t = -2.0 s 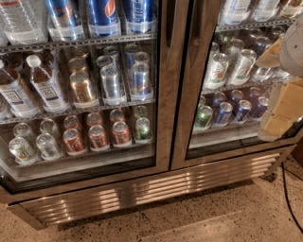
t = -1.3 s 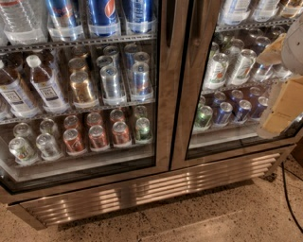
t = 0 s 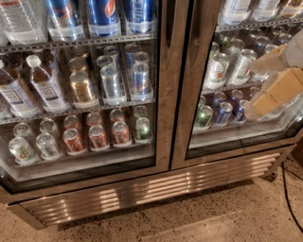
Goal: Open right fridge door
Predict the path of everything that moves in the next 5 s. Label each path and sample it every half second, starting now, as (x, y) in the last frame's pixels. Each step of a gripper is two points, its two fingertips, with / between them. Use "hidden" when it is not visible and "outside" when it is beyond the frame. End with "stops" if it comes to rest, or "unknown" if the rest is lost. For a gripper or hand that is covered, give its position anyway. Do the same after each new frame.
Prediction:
robot gripper: (251, 67)/(248, 115) (241, 71)/(240, 114) (238, 56)/(240, 99) (237, 38)/(239, 84) (231, 35)/(225, 82) (225, 31)/(212, 79) (222, 32)/(207, 78) (219, 34)/(206, 77) (216, 36)/(206, 76) (215, 37)/(206, 76) (216, 37)/(207, 79)

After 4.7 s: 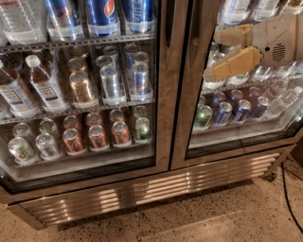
robot gripper: (215, 37)/(206, 77) (216, 38)/(208, 80) (221, 38)/(211, 82) (221, 36)/(211, 79) (207, 28)/(207, 69) (203, 27)/(209, 68) (196, 32)/(208, 69) (193, 37)/(208, 70) (191, 39)/(208, 70) stops

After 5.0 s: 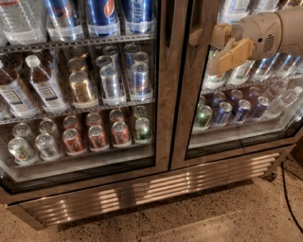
robot gripper: (190, 39)/(210, 69) (190, 39)/(206, 67) (189, 40)/(202, 65) (190, 40)/(193, 56) (190, 39)/(192, 46) (191, 38)/(191, 43) stops

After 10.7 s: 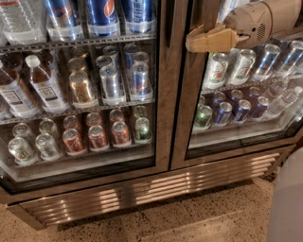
robot gripper: (187, 38)/(187, 44) (187, 38)/(187, 44) (187, 38)/(187, 44) (187, 38)/(187, 44) (187, 38)/(187, 44) (187, 38)/(187, 44) (187, 38)/(187, 44) (185, 40)/(186, 46) (184, 40)/(186, 46) (181, 39)/(182, 45) (179, 35)/(191, 54)

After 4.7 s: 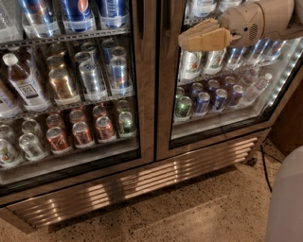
robot gripper: (180, 38)/(181, 44) (179, 33)/(196, 59) (181, 31)/(206, 66) (193, 21)/(202, 64) (197, 22)/(191, 59) (194, 22)/(189, 60) (191, 23)/(187, 60) (190, 22)/(187, 61) (187, 23)/(185, 61) (184, 20)/(184, 62) (183, 22)/(178, 67)

